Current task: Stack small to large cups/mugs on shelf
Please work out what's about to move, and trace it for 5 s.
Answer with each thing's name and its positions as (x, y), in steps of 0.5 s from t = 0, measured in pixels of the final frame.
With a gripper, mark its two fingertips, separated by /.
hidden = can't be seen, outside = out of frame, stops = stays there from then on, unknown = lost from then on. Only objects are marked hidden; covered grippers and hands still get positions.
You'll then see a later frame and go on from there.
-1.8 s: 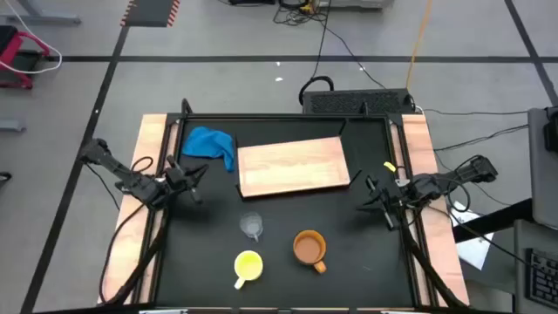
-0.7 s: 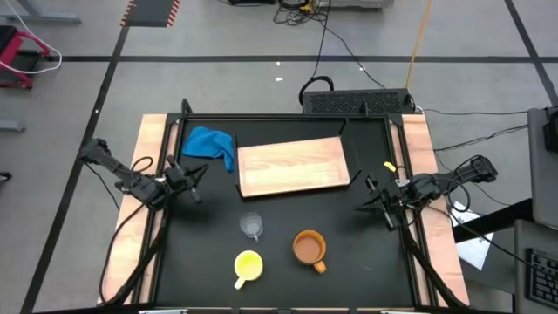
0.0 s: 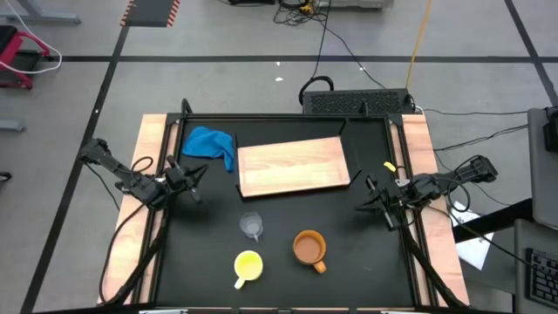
left gripper: (208, 166)/(207, 164) (208, 166)/(207, 164) (208, 166)/(207, 164) (208, 166)/(207, 164) (208, 166)/(207, 164) (208, 166)/(207, 164) (211, 171)/(210, 169) (214, 179)/(213, 177) (215, 185)/(214, 182) stops
right gripper: (356, 208)/(357, 209) (356, 208)/(357, 209) (356, 208)/(357, 209) (356, 208)/(357, 209) (356, 208)/(357, 209) (356, 208)/(357, 209) (357, 206)/(358, 208) (351, 207)/(352, 209) (332, 208)/(336, 216) (317, 212)/(325, 226) (308, 218)/(318, 233)

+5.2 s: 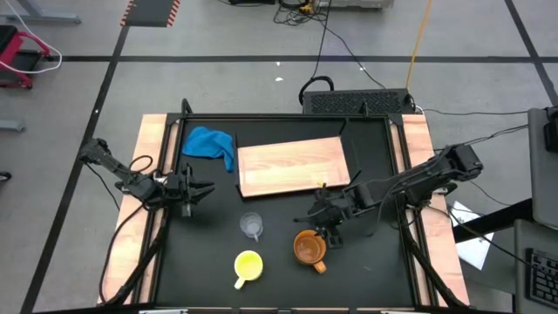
brown mug: (310, 249) (310, 249) (310, 249) (310, 249) (311, 249) (315, 251) (307, 242) (297, 226) (288, 205) (277, 182) (268, 164)
right gripper: (304, 221)/(315, 235) (305, 222)/(312, 239) (307, 224)/(314, 240) (309, 226)/(314, 241) (311, 229)/(314, 239) (311, 232)/(313, 236) (305, 223)/(307, 227) (296, 206)/(298, 210) (288, 185)/(289, 189) (277, 163)/(279, 167) (270, 145)/(271, 150)

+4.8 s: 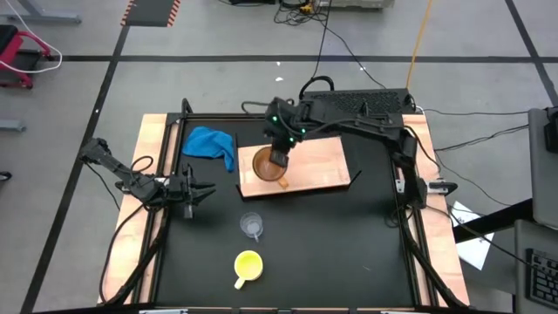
right gripper: (271, 147)/(272, 151) (268, 144)/(269, 148) (267, 146)/(268, 150) (267, 148)/(268, 152) (266, 147)/(269, 154) (265, 145)/(270, 156) (277, 142)/(283, 150) (298, 144)/(302, 147) (321, 169)/(323, 171) (333, 193)/(334, 196) (338, 198)/(338, 200)

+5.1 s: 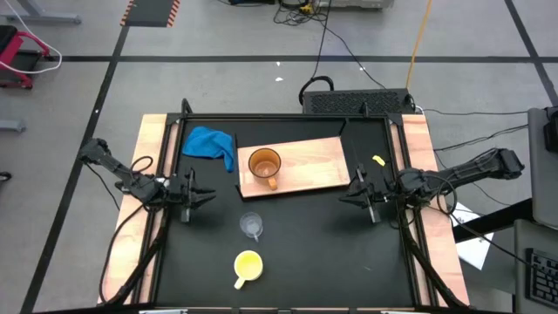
left gripper: (216, 196)/(216, 190) (211, 218)/(214, 212) (226, 239)/(231, 233) (239, 257)/(244, 251) (244, 254)/(249, 248) (240, 258)/(251, 254) (238, 259)/(251, 258) (237, 258)/(252, 260) stops

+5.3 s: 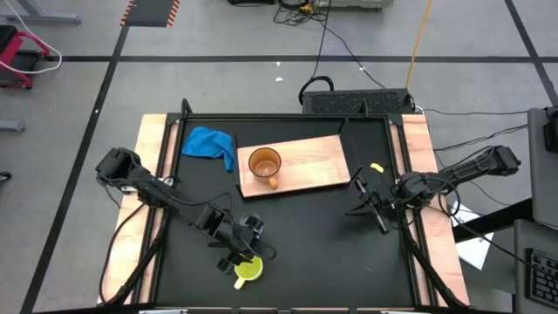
yellow mug: (248, 267) (248, 267) (248, 268) (251, 261) (254, 253) (271, 230) (288, 189) (304, 160) (313, 150) (311, 151) (307, 155)
left gripper: (236, 259)/(252, 263) (239, 258)/(250, 263) (242, 258)/(245, 260) (247, 248)/(250, 249) (252, 238)/(256, 239) (268, 211)/(271, 213) (281, 169)/(283, 172) (298, 140)/(299, 143) (309, 132)/(311, 135) (308, 134)/(311, 137) (305, 140)/(307, 143)

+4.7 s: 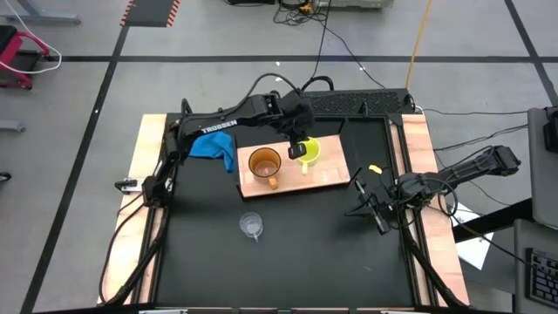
yellow mug: (308, 153) (307, 156) (305, 159) (304, 161) (306, 161) (307, 162) (306, 164) (305, 166) stops
left gripper: (305, 138)/(308, 140) (304, 142)/(307, 145) (302, 144)/(305, 147) (302, 145)/(304, 148) (303, 146)/(306, 149) (304, 148)/(307, 150) (303, 150)/(306, 152) (303, 151)/(305, 154) (301, 153)/(306, 156) (297, 150)/(308, 155) (295, 140)/(308, 143)

